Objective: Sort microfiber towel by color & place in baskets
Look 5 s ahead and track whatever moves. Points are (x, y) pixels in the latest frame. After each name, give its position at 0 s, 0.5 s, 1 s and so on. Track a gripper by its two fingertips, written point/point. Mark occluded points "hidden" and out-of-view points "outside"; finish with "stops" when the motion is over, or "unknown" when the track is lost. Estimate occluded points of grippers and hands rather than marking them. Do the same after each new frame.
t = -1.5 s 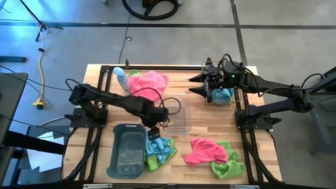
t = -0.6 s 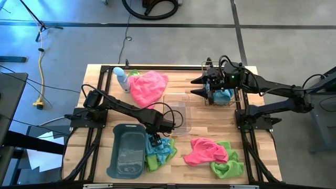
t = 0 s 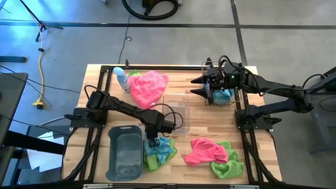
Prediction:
blue microfiber towel: (158, 148) (157, 123) (157, 99) (159, 81) (175, 87) (174, 86) (173, 86) (173, 86) (182, 86) (207, 84) (217, 82)
robot's left gripper: (150, 133)/(151, 135) (147, 127)/(147, 127) (145, 95)/(145, 95) (155, 71)/(155, 71) (170, 78)/(170, 78) (170, 76)/(170, 76) (171, 74)/(171, 74) (171, 71)/(171, 72) (158, 72)/(159, 80) (145, 72)/(148, 79) (145, 71)/(148, 77)
robot's right gripper: (191, 91)/(191, 83) (191, 91)/(191, 82) (190, 83)/(190, 74) (192, 78)/(191, 69) (189, 80)/(189, 70) (178, 84)/(179, 75) (171, 87)/(171, 77) (170, 82)/(170, 82) (181, 79)/(181, 79) (211, 80)/(211, 80) (226, 64)/(226, 64)

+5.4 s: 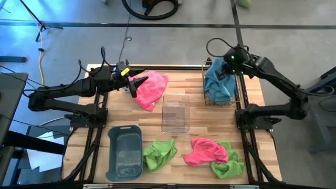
blue microfiber towel: (219, 80) (219, 82) (218, 87) stops
robot's left gripper: (145, 70)/(148, 76) (145, 71)/(148, 77) (146, 72)/(149, 78) (146, 72)/(149, 78) (146, 72)/(149, 78) (146, 73)/(149, 79) (147, 74)/(149, 80) (145, 78)/(147, 84) (143, 81)/(145, 88) (145, 79)/(146, 84) (154, 89)/(155, 95)
robot's right gripper: (223, 68)/(223, 68) (222, 72)/(222, 72) (218, 87)/(218, 87) (217, 90)/(217, 90) (215, 89)/(219, 88) (215, 80)/(222, 76) (208, 72)/(214, 69) (198, 82)/(201, 76) (186, 90)/(188, 82) (202, 113)/(205, 104) (213, 143)/(213, 133)

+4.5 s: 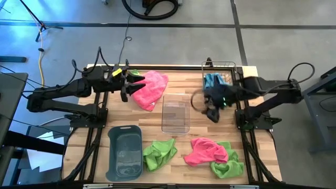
pink microfiber towel: (206, 152) (206, 152) (206, 152) (206, 152) (206, 153) (206, 147) (199, 137) (173, 118) (170, 95) (170, 93) (171, 91)
robot's left gripper: (145, 79)/(146, 84) (154, 89)/(155, 95) (158, 94)/(159, 100) (158, 94)/(159, 100) (158, 94)/(159, 100) (157, 93)/(158, 100) (147, 81)/(148, 88) (146, 81)/(147, 87) (147, 86)/(148, 94) (145, 85)/(146, 93) (135, 79)/(136, 87)
robot's right gripper: (202, 113)/(205, 104) (213, 143)/(213, 133) (206, 150)/(206, 140) (204, 154)/(204, 144) (204, 149)/(204, 145) (205, 144)/(205, 144) (204, 137)/(204, 137) (178, 113)/(178, 113) (176, 94)/(176, 94) (176, 92)/(176, 92) (173, 89)/(173, 89)

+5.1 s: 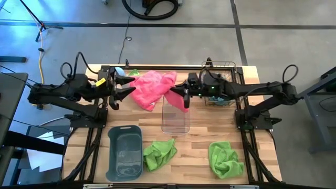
pink microfiber towel: (171, 91) (173, 98) (174, 105) (176, 112) (176, 117) stops
robot's left gripper: (135, 79)/(136, 87) (136, 81)/(137, 89) (136, 81)/(137, 88) (137, 81)/(138, 88) (137, 81)/(138, 89) (137, 82)/(139, 90) (137, 82)/(139, 90) (137, 82)/(138, 90) (139, 84)/(140, 92) (142, 84)/(144, 92) (143, 84)/(144, 92)
robot's right gripper: (171, 88)/(171, 88) (171, 98)/(171, 98) (181, 110)/(181, 110) (179, 113)/(179, 113) (176, 118)/(176, 118) (177, 120)/(177, 120) (179, 123)/(179, 115) (174, 117)/(173, 108) (188, 110)/(190, 100) (196, 101)/(198, 93) (190, 98)/(191, 88)

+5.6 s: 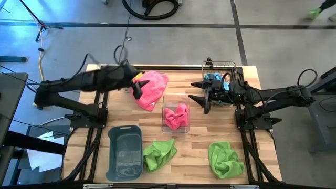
pink microfiber towel with tag: (148, 89) (148, 89) (148, 89) (148, 89) (148, 89) (148, 88) (151, 82) (155, 72) (159, 71) (179, 90) (176, 108)
robot's left gripper: (145, 72)/(149, 80) (145, 81)/(150, 87) (146, 90)/(151, 96) (149, 96)/(153, 102) (148, 99)/(152, 104) (150, 101)/(150, 102) (151, 83)/(151, 83) (152, 53)/(152, 53) (163, 55)/(163, 55) (176, 72)/(176, 72) (180, 100)/(180, 100)
robot's right gripper: (189, 95)/(191, 85) (189, 96)/(191, 85) (189, 96)/(191, 86) (189, 96)/(191, 87) (189, 97)/(191, 87) (189, 97)/(191, 88) (189, 97)/(191, 87) (189, 94)/(192, 84) (196, 85)/(201, 75) (200, 84)/(205, 75) (200, 85)/(205, 75)

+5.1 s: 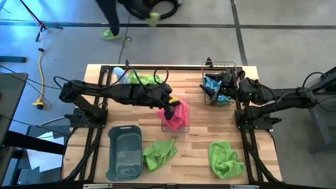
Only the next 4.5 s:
pink microfiber towel with tag: (174, 111) (187, 109) (177, 112) stops
robot's left gripper: (180, 102)/(180, 102) (190, 96)/(190, 96) (180, 102)/(180, 102) (174, 106)/(174, 106) (178, 109)/(178, 109) (177, 114)/(177, 114) (176, 113)/(177, 116) (174, 108)/(174, 115) (168, 88)/(169, 95) (154, 79)/(156, 85)

